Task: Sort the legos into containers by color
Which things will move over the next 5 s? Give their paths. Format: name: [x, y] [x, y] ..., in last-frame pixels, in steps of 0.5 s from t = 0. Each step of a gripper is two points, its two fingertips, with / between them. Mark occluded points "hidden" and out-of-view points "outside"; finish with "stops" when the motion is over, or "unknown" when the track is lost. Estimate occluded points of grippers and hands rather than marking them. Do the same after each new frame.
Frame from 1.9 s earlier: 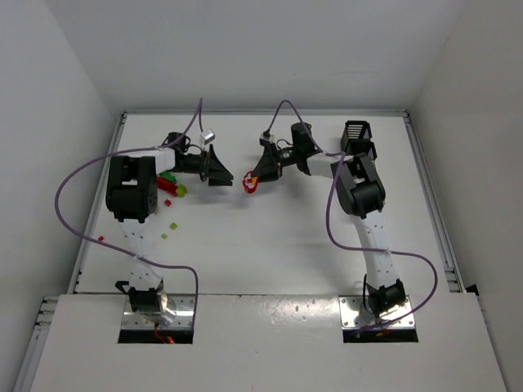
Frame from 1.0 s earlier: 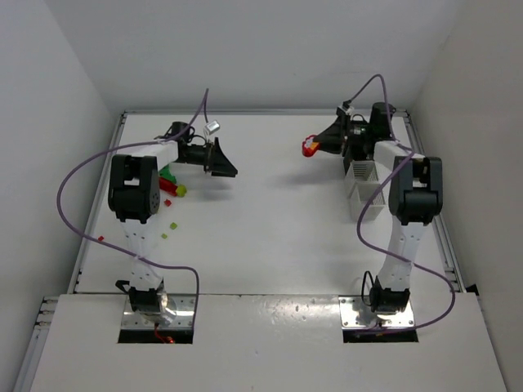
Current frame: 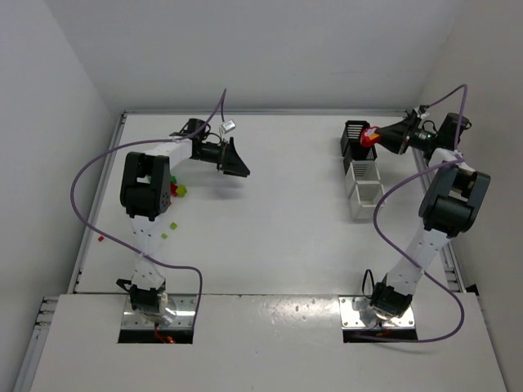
robot's left gripper: [248, 175]/[250, 172] [248, 174]/[251, 171] [248, 175]/[252, 172] [246, 176]/[251, 175] [225, 159]/[241, 161] [188, 144]/[209, 142] [169, 143]/[193, 144] [148, 160]/[174, 163] [149, 187]/[169, 180] [153, 195]/[168, 183] [149, 193]/[161, 181]
robot's right gripper: [375, 132]/[373, 138] [379, 128]/[378, 134] [381, 133]/[383, 138] [376, 139]/[380, 143] [366, 131]/[372, 133] [364, 133]/[372, 133] [360, 135]/[377, 134] [338, 122]/[355, 112] [329, 126]/[345, 116] [323, 133]/[339, 122] [318, 135]/[334, 123]

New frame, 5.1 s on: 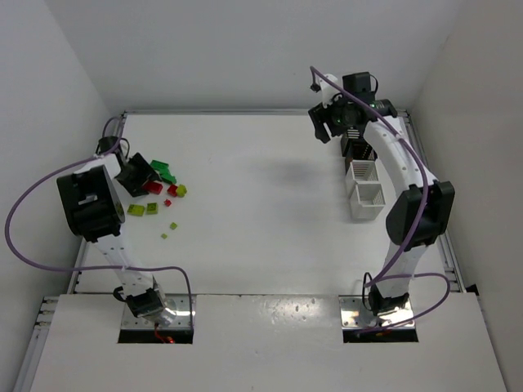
long red lego brick: [152, 187] [153, 187] [161, 183] [184, 168] [208, 152] [223, 144] [225, 148] [228, 152] [272, 149] [338, 142] [363, 143]
square red lego brick: [172, 190] [172, 190] [173, 191] [177, 192] [181, 193] stops
square lime lego brick: [181, 190] [181, 190] [182, 190] [186, 191] [190, 192] stops
robot's left gripper: [148, 192]/[160, 180] [149, 191]/[158, 181] [159, 190]/[165, 183] [184, 170]/[188, 163] [214, 148]/[218, 141] [223, 148]/[227, 142] [225, 149]/[229, 143] [227, 151]/[231, 145] [209, 147]/[222, 135] [207, 141]/[223, 135] [205, 142]/[222, 137]
robot's right gripper: [317, 135]/[333, 124] [306, 142]/[319, 131] [287, 154]/[296, 145] [269, 155]/[276, 149] [227, 153]/[234, 152] [220, 155]/[228, 155] [223, 155]/[232, 156] [228, 153]/[232, 153] [272, 162]/[276, 159] [346, 155]/[351, 150] [370, 146]/[374, 141]

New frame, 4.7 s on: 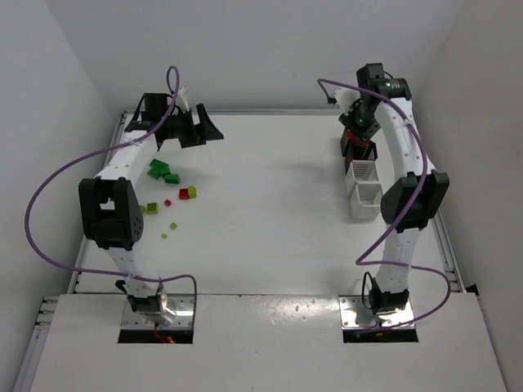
long red lego brick: [357, 139] [366, 145] [360, 153] [356, 156] [355, 156] [355, 156] [355, 156] [355, 156] hidden hidden hidden
square red lego brick: [184, 194] [184, 194] [184, 194] [184, 194] [184, 194] hidden [191, 192] [212, 175] [242, 166] [264, 158] [260, 172]
square lime lego brick: [192, 192] [192, 192] [192, 192] [192, 192] [192, 192] [192, 192] [196, 191] [205, 189] stops
robot's left gripper: [206, 141]/[223, 136] [203, 142]/[221, 137] [196, 144]/[217, 139] [180, 160]/[199, 161] [169, 193]/[184, 203] [179, 188]/[189, 201] [184, 197]/[188, 203] [213, 176]/[217, 184] [255, 160]/[259, 168] [260, 158]/[264, 165] [254, 155]/[265, 170]
robot's right gripper: [361, 143]/[366, 138] [372, 149]/[376, 144] [373, 150]/[380, 143] [344, 130]/[354, 124] [311, 147]/[318, 145] [311, 148]/[319, 146] [306, 174]/[312, 175] [280, 156]/[284, 159] [260, 152]/[265, 158] [260, 151]/[261, 153] [262, 151]/[263, 152]

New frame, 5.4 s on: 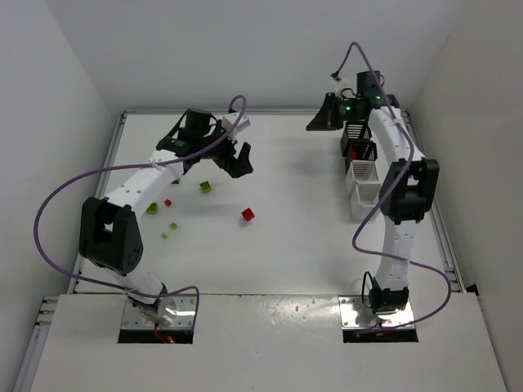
square red lego brick: [248, 215] [251, 251] [251, 263] [251, 265] hidden hidden hidden [362, 154] stops
robot's left gripper: [236, 153]/[252, 169] [199, 166]/[219, 175] [157, 169]/[181, 169] [147, 198]/[172, 197] [142, 196]/[168, 196] [143, 199]/[169, 199] [145, 187]/[171, 190] [155, 173]/[181, 179] [155, 179]/[181, 185] [156, 201]/[174, 205] [163, 205]/[175, 208]
robot's right gripper: [306, 129]/[306, 129] [285, 190]/[288, 184] [257, 240]/[254, 226] [256, 272]/[253, 248] [252, 269]/[254, 249] [249, 265]/[251, 254] [267, 218]/[270, 210] [357, 153]/[365, 151] [359, 150]/[367, 149] [358, 147]/[372, 145] [348, 143]/[363, 140]

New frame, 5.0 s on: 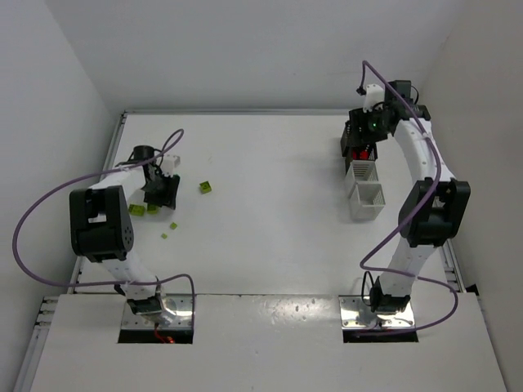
small red lego piece: hidden hidden hidden [211, 192] [218, 197] [218, 199] [217, 201] [217, 200] [219, 205] [306, 165] [360, 155]
robot's left gripper: [163, 205]/[175, 208] [165, 205]/[174, 207] [181, 201]/[184, 202] [213, 198]/[213, 199] [219, 200]/[219, 201] [218, 203]/[218, 204] [218, 205]/[218, 206] [218, 204]/[218, 205] [213, 200]/[216, 207] [180, 165]/[205, 176] [142, 170]/[172, 175]
robot's right gripper: [348, 143]/[363, 140] [340, 152]/[352, 149] [309, 170]/[317, 165] [265, 170]/[270, 167] [236, 189]/[237, 188] [227, 195]/[227, 195] [221, 199]/[221, 199] [219, 202]/[218, 202] [222, 204]/[222, 204] [310, 158]/[312, 157] [371, 158]/[374, 158]

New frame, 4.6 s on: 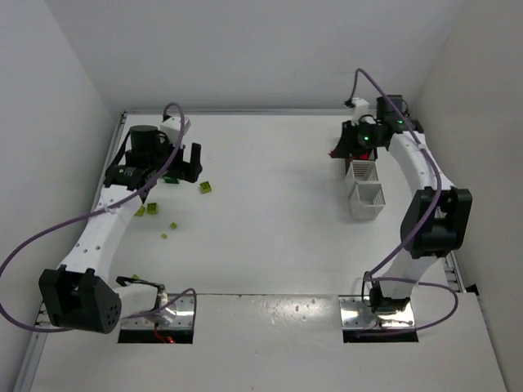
small red lego piece: [331, 154] [370, 155] [374, 147] [365, 149] hidden hidden hidden hidden hidden hidden hidden
robot's left gripper: [174, 159]/[202, 168] [140, 174]/[169, 178] [128, 196]/[157, 198] [114, 213]/[142, 213] [105, 234]/[122, 232] [94, 238]/[107, 240] [97, 233]/[106, 236] [99, 235]/[108, 237] [101, 238]/[109, 240] [103, 238]/[105, 239] [157, 184]/[158, 184]
robot's right gripper: [333, 155]/[336, 154] [372, 156]/[375, 156] [372, 146]/[375, 145] [365, 148]/[375, 147] [355, 147]/[366, 146] [348, 148]/[359, 146] [347, 149]/[358, 147] [346, 150]/[360, 147] [345, 151]/[359, 147] [341, 151]/[355, 147] [302, 164]/[310, 162]

